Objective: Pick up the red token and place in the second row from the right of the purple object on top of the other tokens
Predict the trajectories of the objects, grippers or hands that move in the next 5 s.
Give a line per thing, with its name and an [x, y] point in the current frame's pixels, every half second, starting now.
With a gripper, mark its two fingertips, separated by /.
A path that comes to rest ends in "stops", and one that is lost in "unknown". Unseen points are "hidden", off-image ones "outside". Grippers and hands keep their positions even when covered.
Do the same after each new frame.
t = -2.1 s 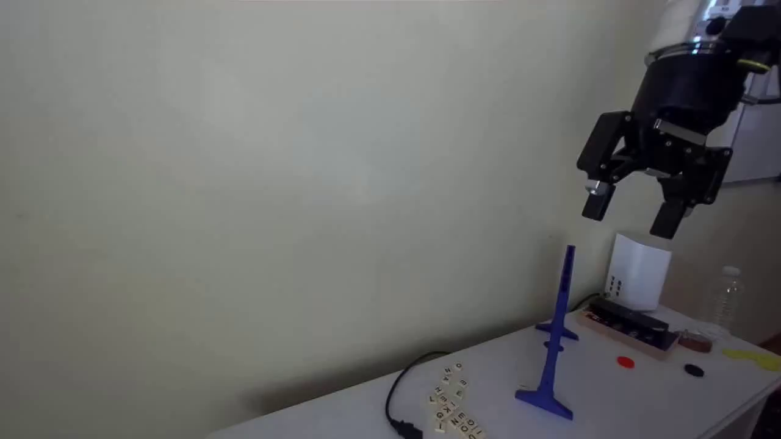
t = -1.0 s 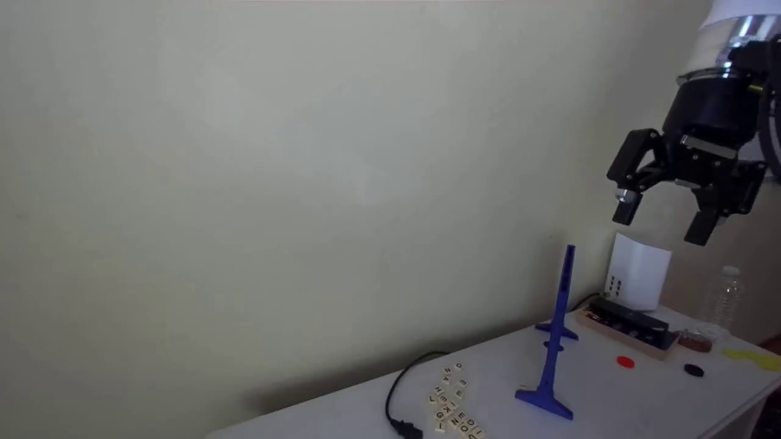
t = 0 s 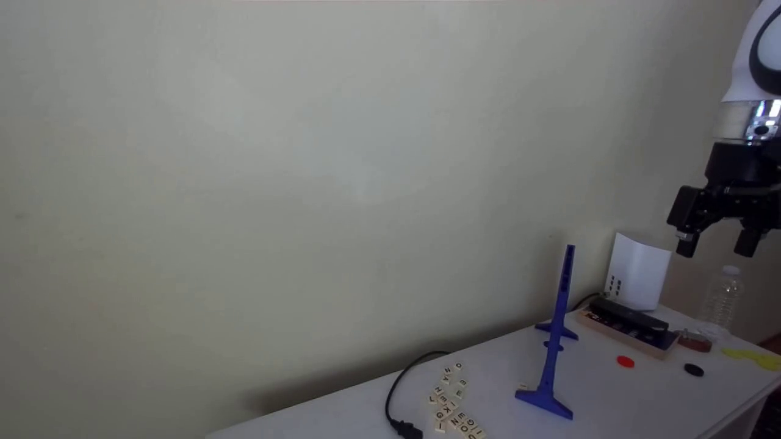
gripper: [741, 254]/[686, 254] [721, 268]/[677, 274] [720, 269]/[676, 276] [715, 271]/[671, 277] [695, 288]/[658, 295] [680, 306]/[650, 315] [668, 330]/[640, 338] [664, 333]/[637, 342] [658, 339]/[631, 348] [645, 345]/[621, 355] [635, 348]/[612, 359]

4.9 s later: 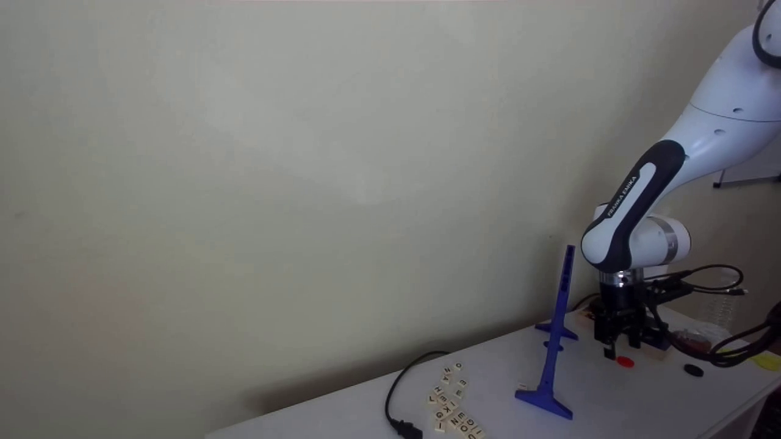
red token: [625, 362] [625, 362] [625, 362] [625, 362] [626, 362] [627, 362] [626, 358] [622, 351] [636, 344] [638, 329] [630, 311]
gripper: [636, 348]/[612, 358] [634, 351]/[612, 362] [637, 353]/[615, 365] [637, 354]/[621, 363] [636, 354]/[621, 363] [633, 356]/[624, 362] [629, 357]/[622, 362] [623, 349]/[616, 354] [638, 338]/[631, 345] [641, 321]/[635, 327] [618, 302]/[612, 308]

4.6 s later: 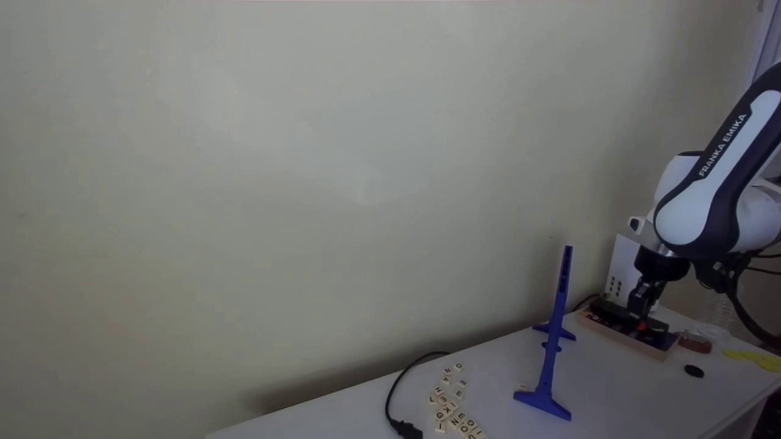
red token: [638, 326] [627, 307] [617, 288] [606, 270] [601, 260] [595, 253] [586, 248] [582, 245] [581, 245] stops
gripper: [638, 317]/[632, 323] [613, 298]/[607, 304] [609, 279]/[604, 284] [608, 265]/[603, 269] [602, 255]/[599, 259] [596, 250]/[594, 253] [586, 243]/[584, 246] [584, 241]/[582, 244] stops

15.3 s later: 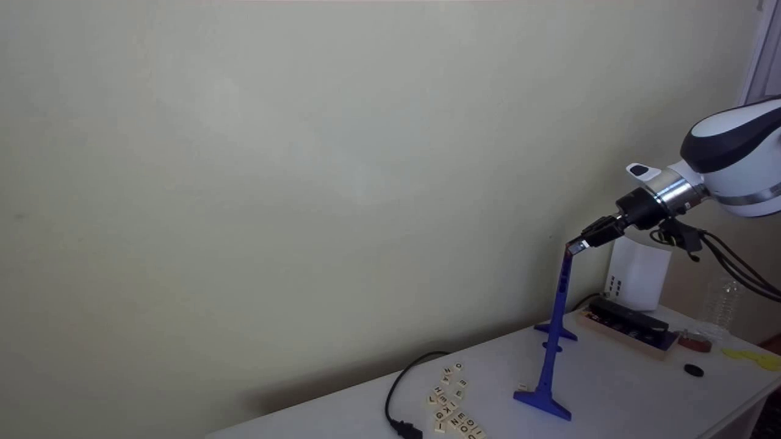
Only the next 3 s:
gripper: [570, 250]/[571, 253] [569, 251]/[571, 257] [570, 249]/[573, 257] [579, 236]/[579, 244] [600, 224]/[598, 230] [621, 221]/[615, 223] [646, 232]/[637, 229]

